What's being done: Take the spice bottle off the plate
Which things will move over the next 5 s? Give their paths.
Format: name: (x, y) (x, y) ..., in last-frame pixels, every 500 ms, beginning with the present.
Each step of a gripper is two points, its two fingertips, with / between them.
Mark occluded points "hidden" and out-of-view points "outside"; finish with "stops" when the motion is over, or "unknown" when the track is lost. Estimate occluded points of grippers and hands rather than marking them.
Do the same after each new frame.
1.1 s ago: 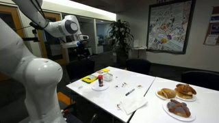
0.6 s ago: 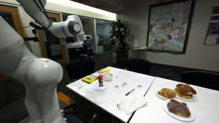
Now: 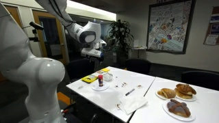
red-capped spice bottle: (101, 81) (101, 81) (101, 81) (101, 81) (101, 81) (101, 81) (101, 81) (101, 80) (103, 78) (110, 78) (114, 81)
gripper: (100, 64)/(91, 62) (103, 70)/(93, 68) (107, 73)/(98, 73) (107, 71)/(98, 73) (105, 71)/(96, 73) (106, 74)/(97, 76) (105, 76)/(97, 78) (103, 77)/(99, 78) (105, 76)/(101, 76) (113, 76)/(108, 76) (118, 77)/(113, 78)

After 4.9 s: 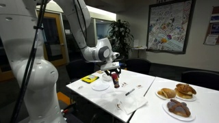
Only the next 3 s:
red-capped spice bottle: (116, 80) (106, 83) (108, 87) (108, 90) (106, 93) (104, 94) (104, 94)
gripper: (119, 77)/(113, 78) (108, 81)/(103, 81) (112, 85)/(106, 85) (112, 87)/(107, 86) (110, 90)/(105, 89) (110, 90)/(101, 87) (111, 85)/(101, 83)

